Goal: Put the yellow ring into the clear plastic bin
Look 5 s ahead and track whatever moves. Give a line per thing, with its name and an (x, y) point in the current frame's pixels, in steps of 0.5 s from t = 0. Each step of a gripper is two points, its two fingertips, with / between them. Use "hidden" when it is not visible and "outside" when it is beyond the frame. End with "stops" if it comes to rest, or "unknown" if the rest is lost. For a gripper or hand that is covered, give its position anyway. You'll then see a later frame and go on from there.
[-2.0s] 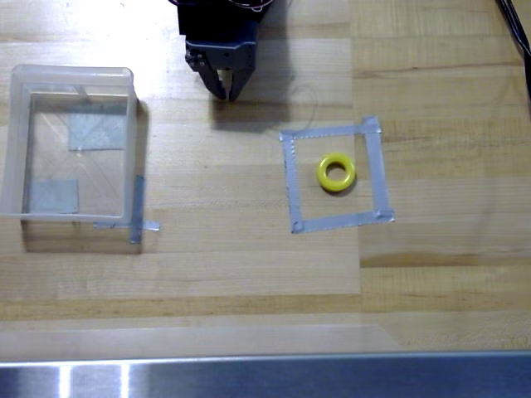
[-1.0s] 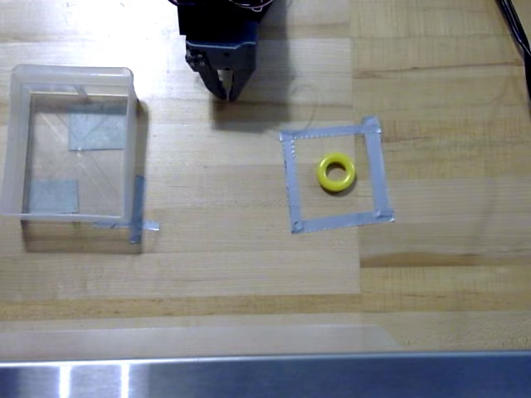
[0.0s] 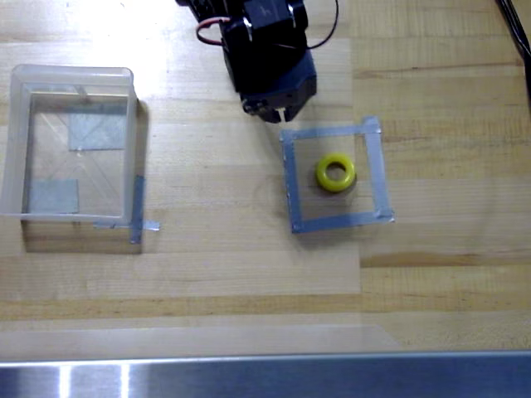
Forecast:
yellow ring: (336, 172) (336, 172) (335, 172) (333, 170) (331, 167) (328, 160) (334, 158) (334, 158) (335, 158) (337, 157) (324, 158)
gripper: (281, 117)/(280, 117) (348, 159)/(317, 167) (333, 167)/(297, 174) (328, 169)/(292, 175) (324, 165)/(289, 171) (323, 155)/(318, 156) (333, 153)/(333, 153) (335, 164)/(306, 170) (328, 156)/(298, 162) (322, 159)/(297, 164) (322, 158)/(317, 158)

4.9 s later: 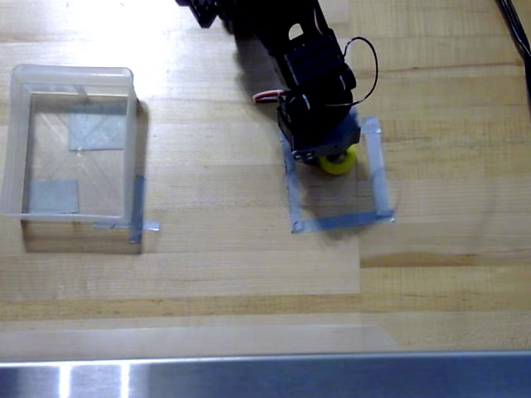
yellow ring: (338, 157) (270, 161) (128, 166) (78, 149) (73, 154) stops
gripper: (322, 158)/(317, 159) (263, 165)/(257, 165) (118, 174)/(113, 172) (61, 146)/(56, 143) (72, 150)/(68, 148) (66, 159)/(57, 153) (72, 157)/(50, 142) (90, 148)/(80, 143) (204, 109)/(204, 109) (209, 114)/(209, 113) (220, 118)/(220, 118)

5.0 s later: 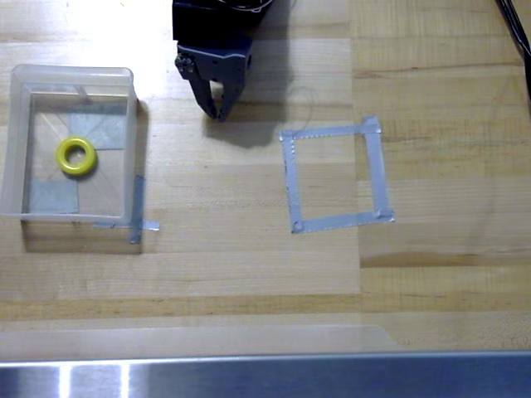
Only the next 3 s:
gripper: (220, 118)/(220, 118) (224, 100)/(224, 100) (225, 95)/(225, 95) stops

